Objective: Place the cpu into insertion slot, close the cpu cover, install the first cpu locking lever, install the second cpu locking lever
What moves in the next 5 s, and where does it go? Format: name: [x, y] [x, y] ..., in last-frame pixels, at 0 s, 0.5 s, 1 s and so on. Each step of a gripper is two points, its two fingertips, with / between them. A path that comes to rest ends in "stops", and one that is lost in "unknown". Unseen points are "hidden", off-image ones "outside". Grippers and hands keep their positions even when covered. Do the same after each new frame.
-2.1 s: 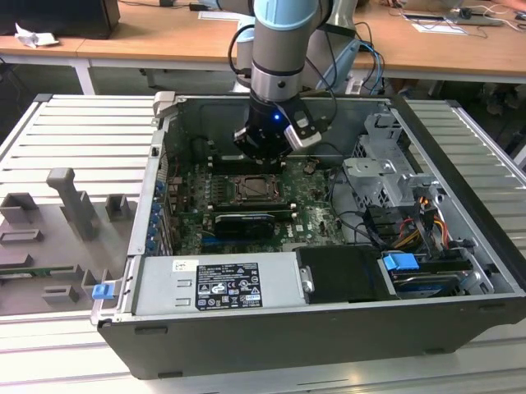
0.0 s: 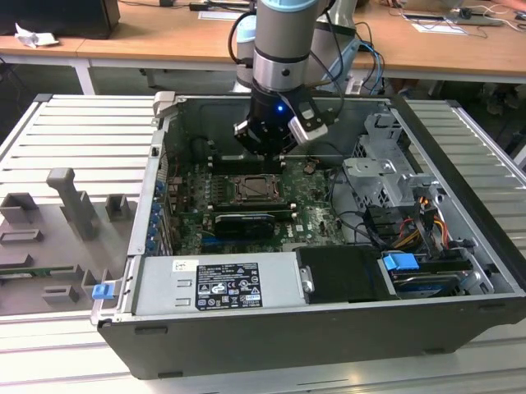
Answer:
second metal CPU locking lever: [270, 187] [270, 187] [270, 187] [270, 187] [270, 187] [270, 187] [270, 187] [268, 189] [266, 190] [264, 191] [260, 195]
gripper: [267, 171]/[267, 171] [268, 171]/[267, 171] [268, 176]/[268, 176] [269, 176]/[269, 176] [269, 175]/[269, 175] [270, 177]/[269, 177] [270, 178]/[269, 178] [270, 179]/[270, 179] [270, 183]/[269, 183] [260, 189]/[260, 189] [254, 193]/[254, 193]

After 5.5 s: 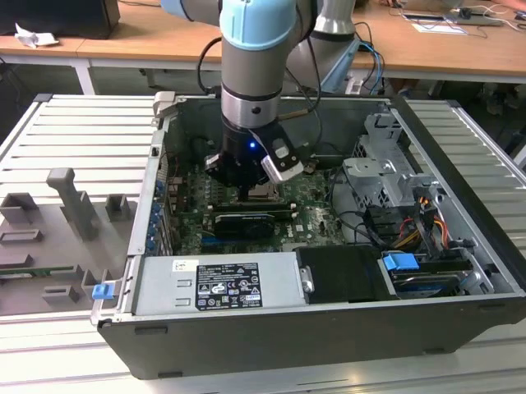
gripper: [244, 200]/[244, 201] [242, 199]/[242, 199] [241, 200]/[241, 200] [240, 201]/[239, 201] [237, 203]/[236, 203] stops

